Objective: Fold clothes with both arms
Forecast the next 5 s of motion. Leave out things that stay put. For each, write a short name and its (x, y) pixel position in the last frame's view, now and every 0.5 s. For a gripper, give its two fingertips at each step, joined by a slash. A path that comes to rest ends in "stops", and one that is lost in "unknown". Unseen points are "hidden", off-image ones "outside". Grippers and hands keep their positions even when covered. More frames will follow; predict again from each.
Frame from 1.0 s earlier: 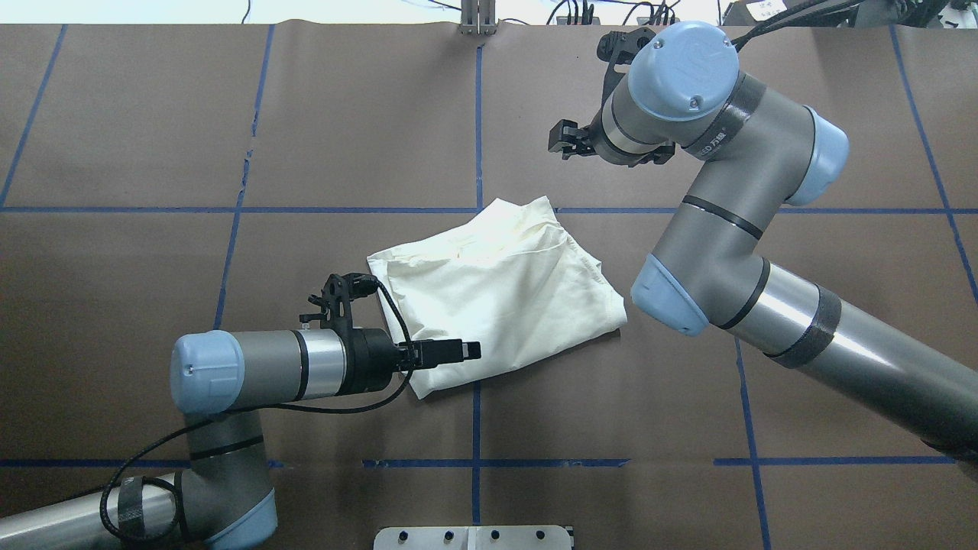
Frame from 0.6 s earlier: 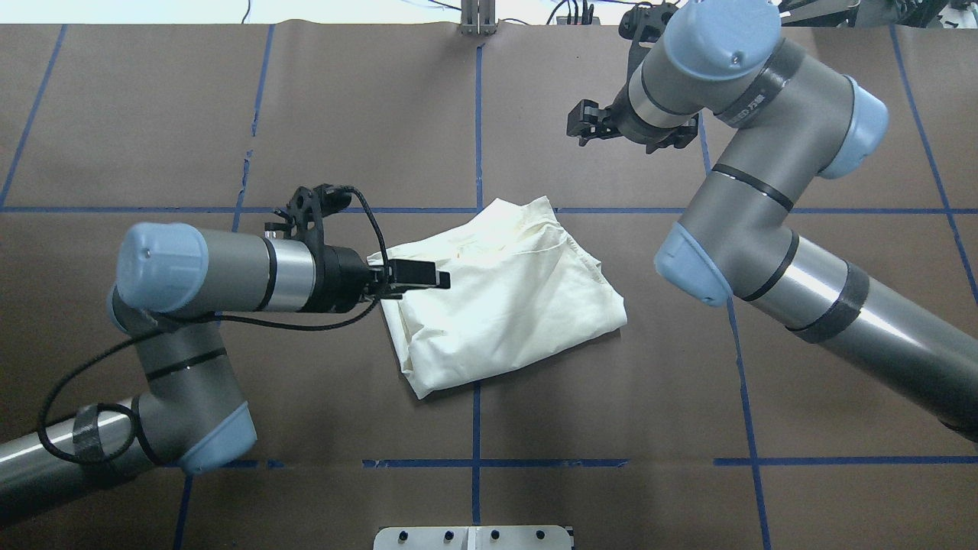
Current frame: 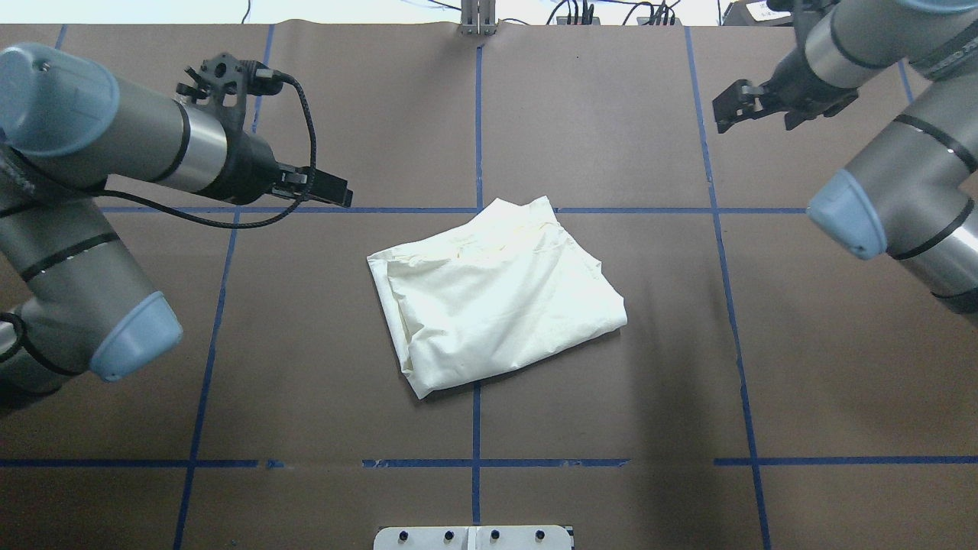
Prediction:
robot's left gripper: (289, 189)/(344, 198) (49, 81)/(105, 119) outside outside outside outside outside stops
robot's right gripper: (726, 127)/(788, 122) (944, 114)/outside outside outside outside outside outside outside outside stops

